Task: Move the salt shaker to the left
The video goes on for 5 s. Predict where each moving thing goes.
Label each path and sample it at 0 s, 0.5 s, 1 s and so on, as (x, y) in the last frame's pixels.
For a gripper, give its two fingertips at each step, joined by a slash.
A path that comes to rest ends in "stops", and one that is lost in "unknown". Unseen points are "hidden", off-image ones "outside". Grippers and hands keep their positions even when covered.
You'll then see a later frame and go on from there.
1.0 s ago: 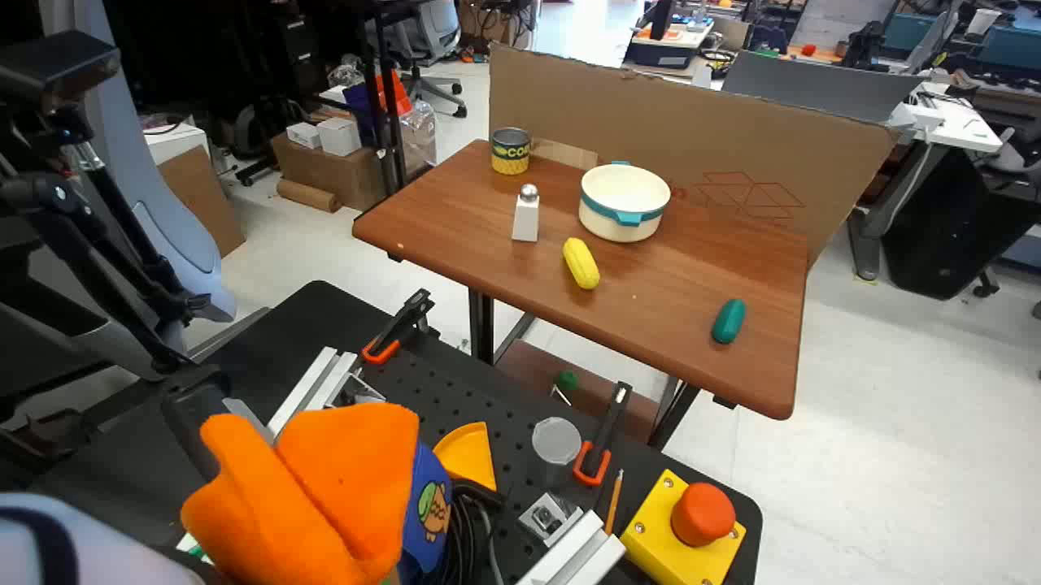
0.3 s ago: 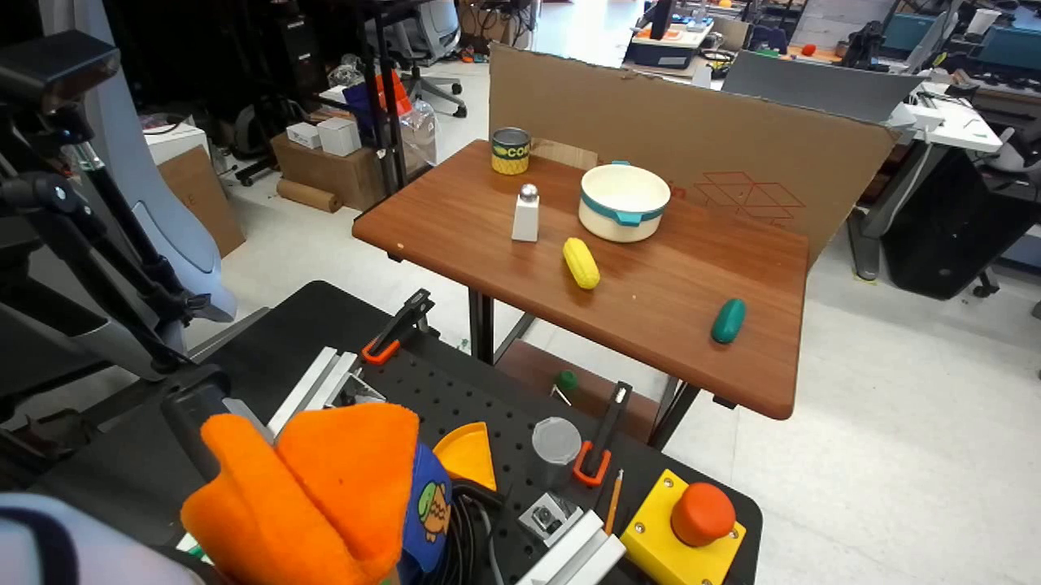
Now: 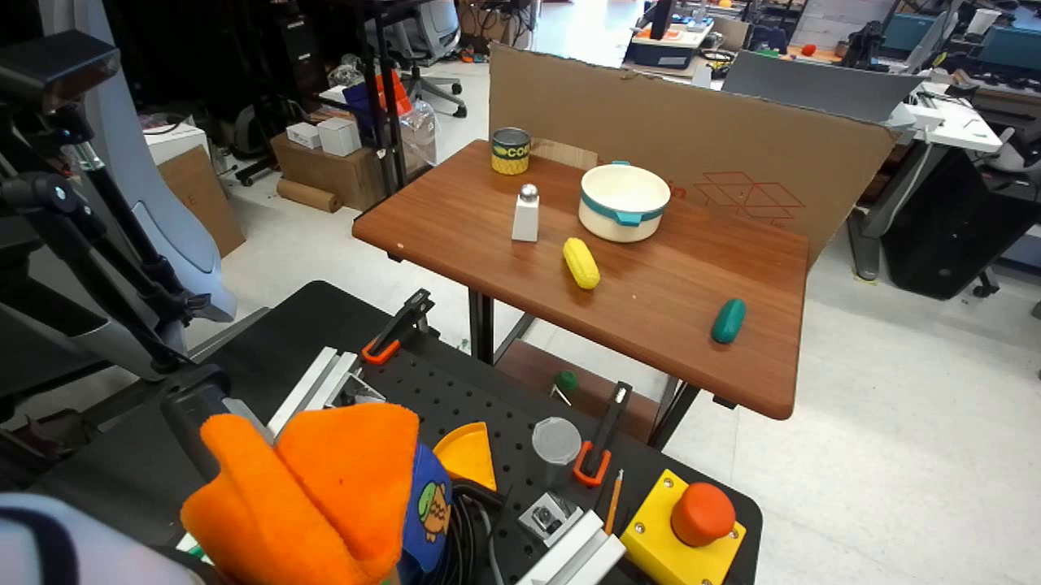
white salt shaker with silver cap: (525, 215) (525, 215) (525, 215) (525, 215) (525, 215) (523, 214) (517, 213) (492, 209) (413, 175) (413, 186) (413, 196)
gripper: (659, 32)/(532, 6) (633, 72)/(526, 48) (600, 154)/(522, 132) (593, 195)/(529, 177) (571, 203)/(510, 188) (549, 210)/(503, 200) (529, 206)/(504, 203) (506, 203)/(479, 201) (425, 168)/(397, 162) (420, 183)/(393, 176) (423, 199)/(393, 189)

